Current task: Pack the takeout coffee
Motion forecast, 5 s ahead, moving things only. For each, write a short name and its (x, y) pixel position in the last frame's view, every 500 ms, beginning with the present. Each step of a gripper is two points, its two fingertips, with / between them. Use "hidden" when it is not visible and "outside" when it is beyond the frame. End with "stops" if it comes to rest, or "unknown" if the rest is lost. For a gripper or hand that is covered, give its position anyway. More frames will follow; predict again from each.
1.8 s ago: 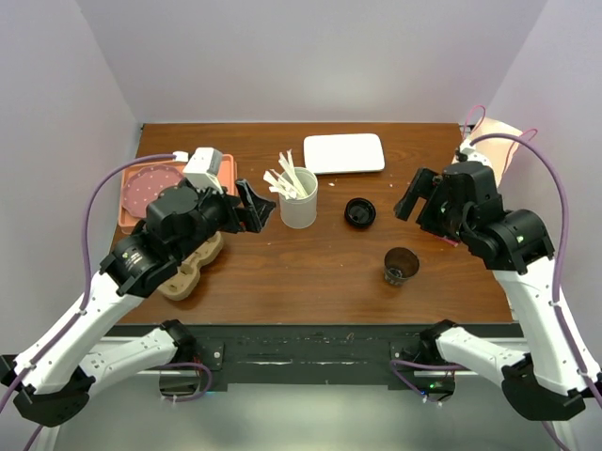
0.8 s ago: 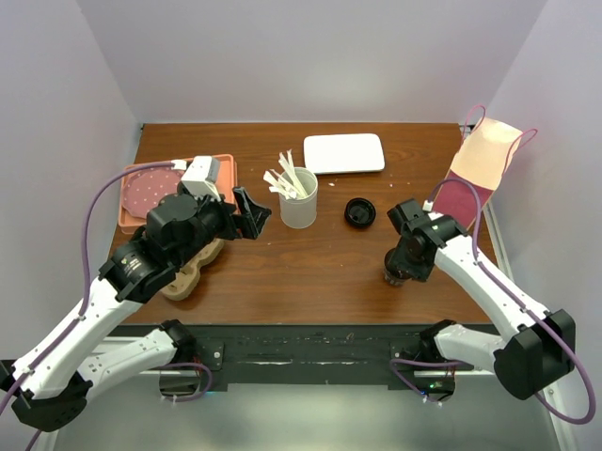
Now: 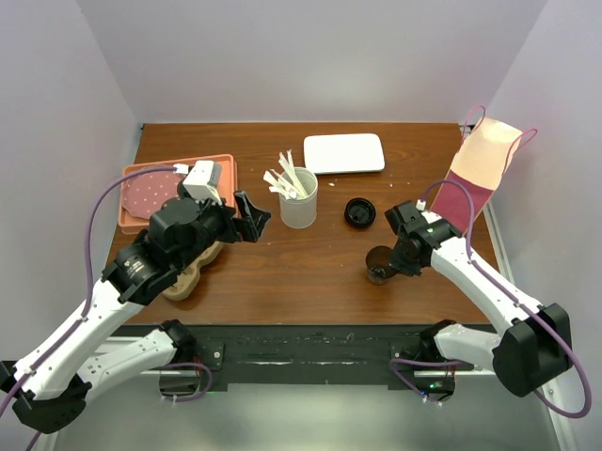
dark translucent coffee cup: (381, 265) (329, 263) (296, 269) stops
black plastic cup lid: (360, 212) (360, 212) (360, 212) hidden (360, 212) (361, 212) (358, 204) (332, 190) (309, 208) (310, 241) (310, 261)
robot's left gripper: (236, 209)/(268, 213) (233, 218)/(266, 221) (230, 223)/(262, 225) (224, 219)/(257, 220) (213, 219)/(247, 220) (209, 222)/(243, 222) (213, 221)/(247, 223) (243, 211)/(270, 219) (267, 203)/(288, 230) (278, 208)/(291, 248) (302, 226)/(302, 266)
robot's right gripper: (396, 269)/(399, 270) (338, 259)/(339, 259) (309, 264)/(320, 264) (354, 209)/(365, 211) (344, 208)/(356, 207) (346, 210)/(351, 210) (352, 204)/(354, 204) (323, 188)/(324, 188) (311, 207)/(311, 206) (315, 249)/(314, 249) (314, 267)/(313, 267)

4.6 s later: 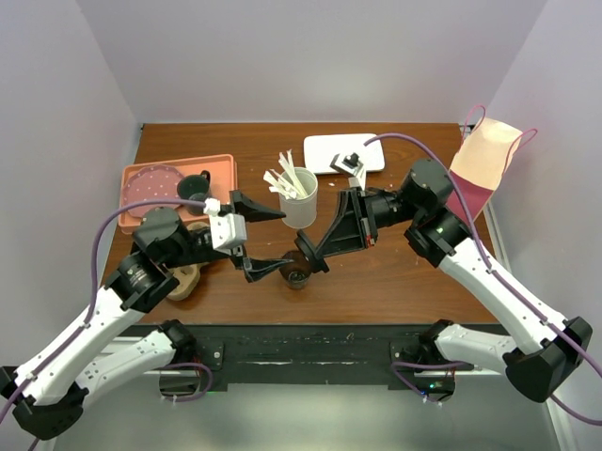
black plastic cup lid: (311, 252) (310, 264) (313, 274) (318, 284) (289, 338) (264, 384) (264, 384) (264, 384) (264, 384) hidden hidden
robot's left gripper: (286, 215)/(294, 257) (306, 232)/(304, 267) (307, 256)/(304, 270) (298, 256)/(298, 261) (286, 238)/(293, 245) (243, 243)/(257, 241) (242, 237)/(257, 235) (238, 238)/(254, 235) (211, 203)/(234, 196) (174, 195)/(207, 181) (169, 199)/(202, 185)
robot's right gripper: (316, 255)/(315, 255) (312, 269)/(311, 268) (314, 272)/(311, 271) (305, 215)/(306, 212) (331, 214)/(350, 214) (325, 285)/(341, 280) (320, 281)/(337, 276) (318, 279)/(335, 272) (281, 360)/(299, 332) (257, 399)/(271, 362) (249, 404)/(262, 369)

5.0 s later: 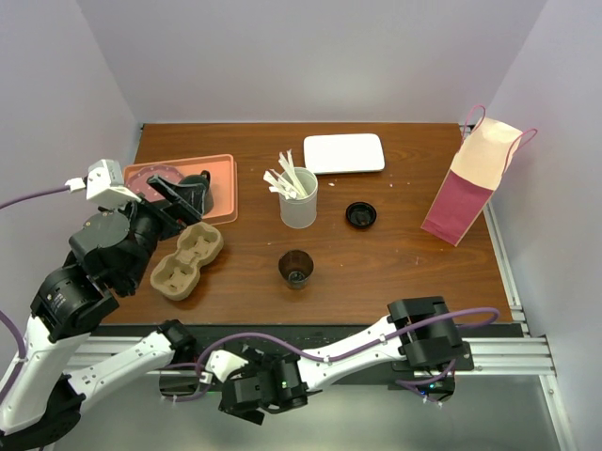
robot's left gripper: (169, 199)/(202, 185) (170, 196)/(203, 182) (174, 193)/(208, 180) (172, 192)/(208, 180) (171, 191)/(207, 181) (169, 188)/(206, 179) (173, 183)/(211, 175) stops
robot's right gripper: (249, 405)/(261, 369) (252, 399)/(264, 364) (257, 394)/(269, 359) (261, 379)/(267, 362) (252, 364)/(267, 333) (256, 371)/(270, 341) (256, 367)/(272, 336) (257, 364)/(274, 332) stops

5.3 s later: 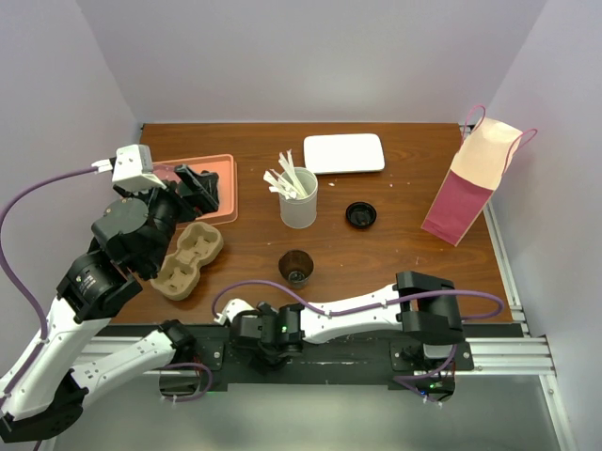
black plastic cup lid: (272, 354) (272, 354) (272, 354) (272, 354) (272, 354) (272, 354) (272, 354) (272, 354) (279, 339) (283, 318) (277, 303)
robot's left gripper: (177, 181)/(215, 173) (177, 179)/(215, 172) (179, 179)/(218, 172) (187, 182)/(226, 176) (185, 186)/(224, 181) (181, 186)/(220, 182) (178, 186)/(218, 183) (178, 185)/(218, 182) (181, 187)/(221, 184) (196, 206)/(234, 200) (198, 233)/(232, 221)
robot's right gripper: (259, 364)/(277, 333) (259, 364)/(276, 333) (262, 364)/(278, 336) (263, 347)/(279, 322) (263, 345)/(283, 317) (262, 357)/(281, 329) (263, 362)/(282, 335) (264, 358)/(282, 334) (268, 355)/(286, 330) (279, 304)/(302, 284) (288, 271)/(307, 258)

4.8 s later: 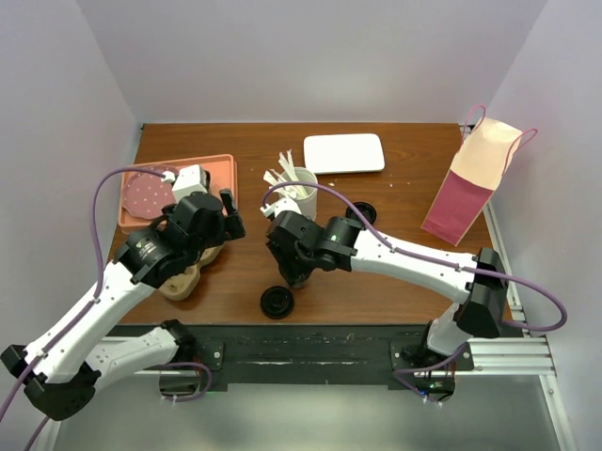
black plastic cup lid: (277, 303) (277, 303) (277, 303) (277, 303) (278, 302) (279, 302) (279, 302) (279, 302) (274, 299) (263, 293) (287, 256)
robot's left gripper: (203, 228)/(238, 219) (173, 208)/(210, 195) (140, 187)/(178, 172) (143, 186)/(183, 172) (142, 185)/(183, 172) (144, 185)/(185, 172) (144, 184)/(185, 171) (142, 183)/(183, 171) (141, 184)/(182, 172) (140, 186)/(182, 175) (132, 182)/(174, 169)
robot's right gripper: (290, 269)/(309, 255) (268, 299)/(284, 281) (268, 314)/(281, 292) (264, 313)/(280, 289) (265, 315)/(282, 289) (264, 313)/(281, 286) (265, 311)/(283, 284) (268, 313)/(285, 287) (269, 311)/(283, 290) (255, 301)/(271, 280) (271, 256)/(291, 239)

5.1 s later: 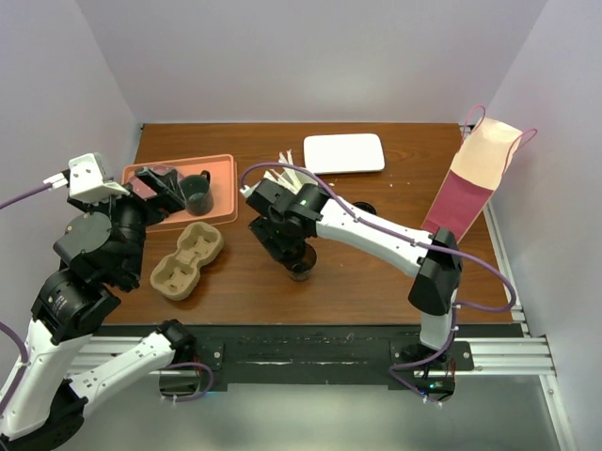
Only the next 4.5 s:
black plastic cup lid: (292, 250) (302, 257) stops
robot's left gripper: (131, 182)/(173, 169) (134, 182)/(176, 169) (143, 185)/(184, 174) (150, 187)/(190, 177) (165, 189)/(206, 182) (202, 198)/(236, 197) (257, 243)/(280, 245) (270, 252)/(290, 254) (272, 252)/(289, 253) (279, 255)/(290, 256)
robot's right gripper: (278, 253)/(298, 236) (291, 262)/(312, 245) (288, 260)/(309, 244) (288, 261)/(310, 245) (284, 260)/(312, 242) (287, 233)/(317, 220) (312, 236)/(336, 232) (308, 251)/(328, 249) (305, 251)/(323, 249) (303, 255)/(320, 255)

